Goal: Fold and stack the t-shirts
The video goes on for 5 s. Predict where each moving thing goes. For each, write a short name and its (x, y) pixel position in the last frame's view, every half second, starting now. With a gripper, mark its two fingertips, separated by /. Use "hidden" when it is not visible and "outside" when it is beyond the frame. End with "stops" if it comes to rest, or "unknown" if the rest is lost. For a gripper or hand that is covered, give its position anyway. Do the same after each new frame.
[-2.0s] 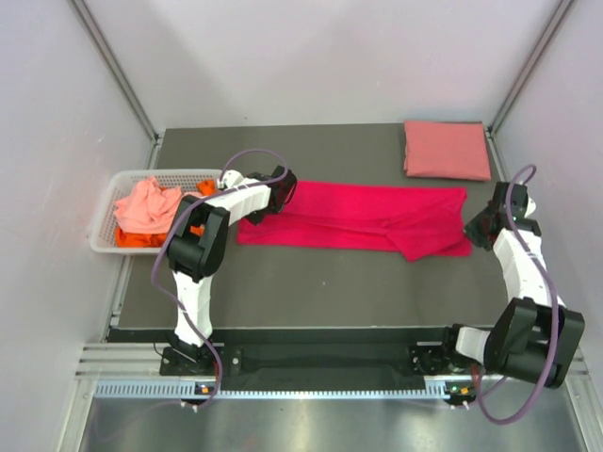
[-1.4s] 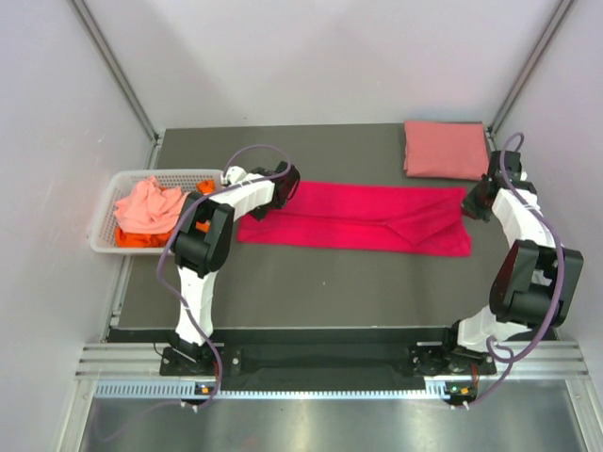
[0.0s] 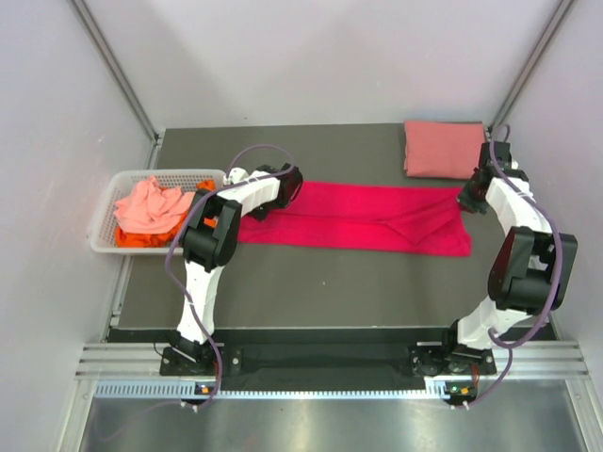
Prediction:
robot's left gripper: (246, 214)/(246, 214) (243, 218)/(246, 213) (248, 208)/(257, 200) (285, 225)/(296, 223) (291, 233)/(302, 231) (290, 232)/(302, 231) (287, 234)/(299, 233) (281, 240)/(285, 239) (259, 235)/(264, 235) (252, 211)/(260, 210) (252, 219)/(260, 218)
robot's right gripper: (463, 208)/(463, 208) (454, 199)/(454, 199) (452, 215)/(458, 219) (452, 263)/(457, 268) (464, 250)/(469, 256) (472, 258)/(476, 262) (476, 258)/(476, 258) (488, 264)/(488, 264) (486, 259)/(486, 259) (479, 248)/(479, 248) (475, 243)/(475, 243)

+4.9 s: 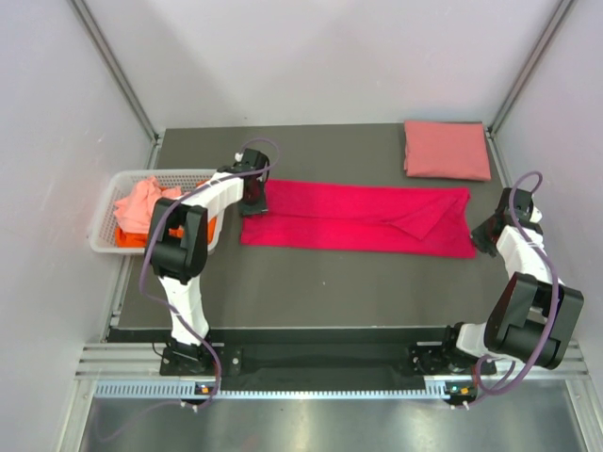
robot's left gripper: (252, 217)/(261, 217) (257, 216)/(257, 216) (256, 212)/(256, 212) (255, 208)/(255, 208) (261, 214)/(266, 215) (255, 232)/(260, 232) (245, 231)/(249, 232) (255, 226)/(260, 227) (250, 236)/(254, 237) (240, 238)/(245, 239) (263, 209)/(270, 211)
robot's right gripper: (475, 244)/(475, 244) (474, 244)/(474, 244) (474, 243)/(474, 243) (474, 243)/(474, 243) (470, 247)/(473, 250) (466, 257)/(469, 261) (475, 263)/(478, 266) (477, 249)/(480, 252) (458, 250)/(458, 250) (467, 255)/(467, 255) (442, 234)/(447, 239)

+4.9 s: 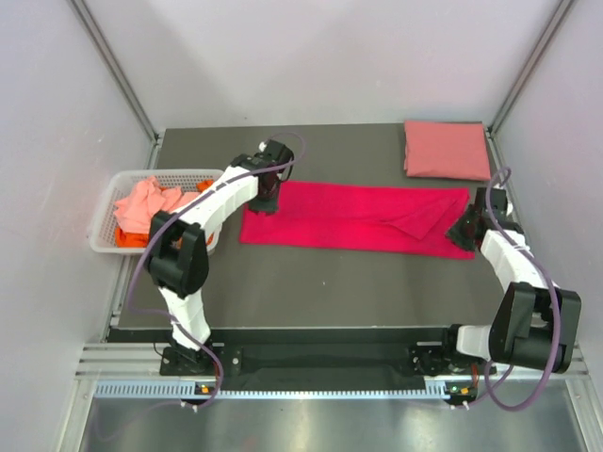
robot's left gripper: (259, 213)/(266, 215) (275, 209)/(283, 210) (275, 208)/(282, 210) (273, 210)/(281, 211) (273, 210)/(280, 211) (272, 210)/(280, 212) (273, 210)/(280, 212) (273, 211)/(282, 212) (283, 226)/(291, 227) (285, 233)/(294, 235) (285, 236)/(293, 237)
robot's right gripper: (448, 236)/(452, 240) (422, 234)/(428, 241) (420, 231)/(424, 237) (417, 226)/(417, 226) (406, 206)/(406, 206) (398, 204)/(398, 204) (397, 199)/(397, 199) (393, 197)/(396, 200) (427, 222)/(431, 227) (455, 251)/(459, 257) (462, 256)/(462, 256)

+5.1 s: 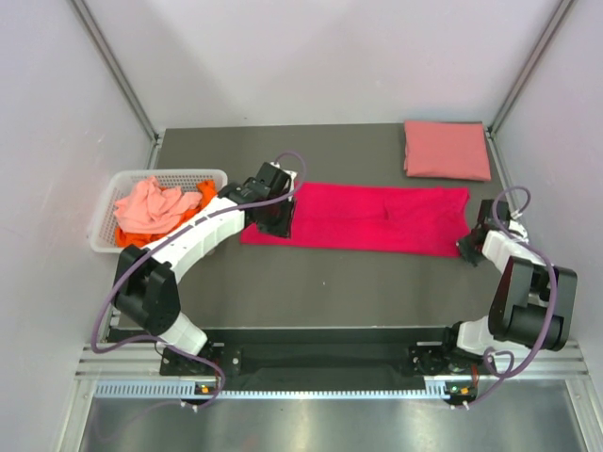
crimson t-shirt: (359, 218) (376, 227) (379, 227) (379, 227) (377, 229) (370, 239) (368, 242) stops
robot's left gripper: (281, 235)/(290, 237) (264, 242)/(274, 243) (256, 249)/(264, 249) (260, 252)/(266, 251) (261, 252)/(261, 252) (247, 271)/(247, 271) (238, 280)/(243, 281) (272, 211)/(281, 212) (250, 203)/(259, 205) (248, 207)/(260, 211) (250, 212)/(250, 212)
robot's right gripper: (464, 255)/(464, 255) (484, 269)/(484, 269) (486, 270)/(486, 270) (485, 270)/(485, 270) (484, 270)/(484, 270) (478, 271)/(478, 271) (476, 273)/(480, 277) (478, 225)/(484, 232) (453, 211)/(459, 216) stops

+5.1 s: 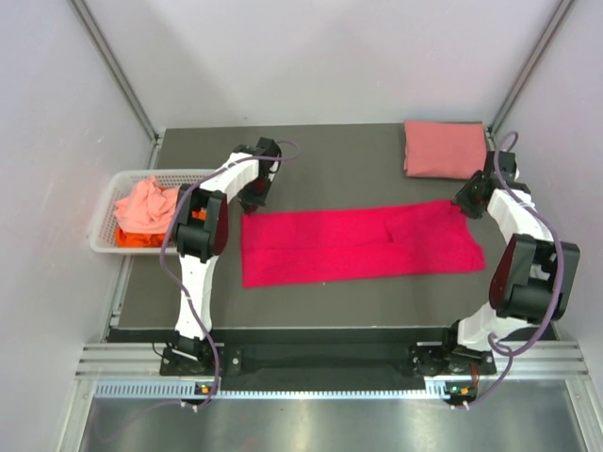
crimson t-shirt: (363, 243) (361, 244) (361, 244) (361, 244) (361, 244) (361, 244) (358, 245) (344, 245) (326, 241) (311, 236) (308, 232)
robot's left gripper: (248, 214)/(248, 214) (245, 214)/(245, 214) (246, 216)/(246, 216) (245, 221)/(245, 221) (244, 220)/(244, 220) (244, 222)/(244, 222) (241, 225)/(241, 225) (228, 227)/(228, 227) (219, 234)/(219, 234) (215, 242)/(215, 242) (215, 244)/(215, 244)
robot's right gripper: (453, 205)/(460, 210) (446, 194)/(451, 199) (450, 203)/(455, 207) (450, 201)/(454, 205) (450, 196)/(455, 201) (450, 196)/(454, 201) (452, 200)/(452, 200) (419, 187)/(419, 187) (375, 173)/(375, 173) (337, 150)/(337, 150) (337, 122)/(337, 122)

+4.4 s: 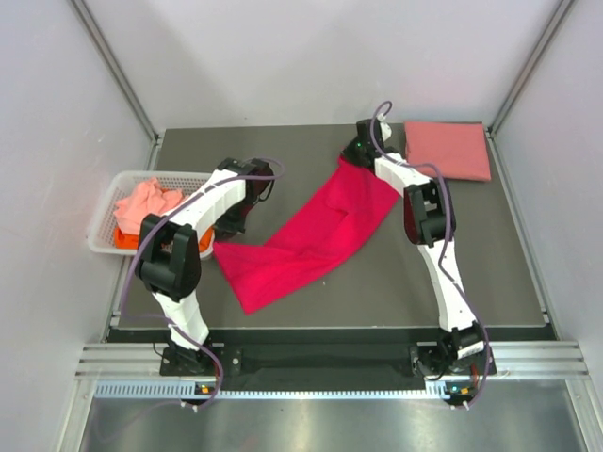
crimson t-shirt: (312, 236) (309, 232) (305, 228) (307, 224) (307, 223) (307, 223) (310, 219) (315, 213) stops
robot's left gripper: (216, 241)/(216, 241) (215, 244)/(215, 244) (215, 245)/(215, 245) (215, 245)/(215, 245) (215, 245)/(215, 245) (227, 251)/(227, 251) (231, 235)/(233, 236) (244, 209)/(249, 210) (245, 180)/(267, 179) (238, 192)/(258, 190) (236, 193)/(256, 191)
robot's right gripper: (340, 154)/(340, 154) (335, 127)/(335, 127) (345, 111)/(347, 113) (381, 124)/(388, 130) (395, 156)/(402, 161) (393, 163)/(398, 166) (391, 154)/(391, 154) (381, 137)/(381, 137) (379, 136)/(389, 143) (318, 257)/(326, 262) (290, 294)/(298, 298)

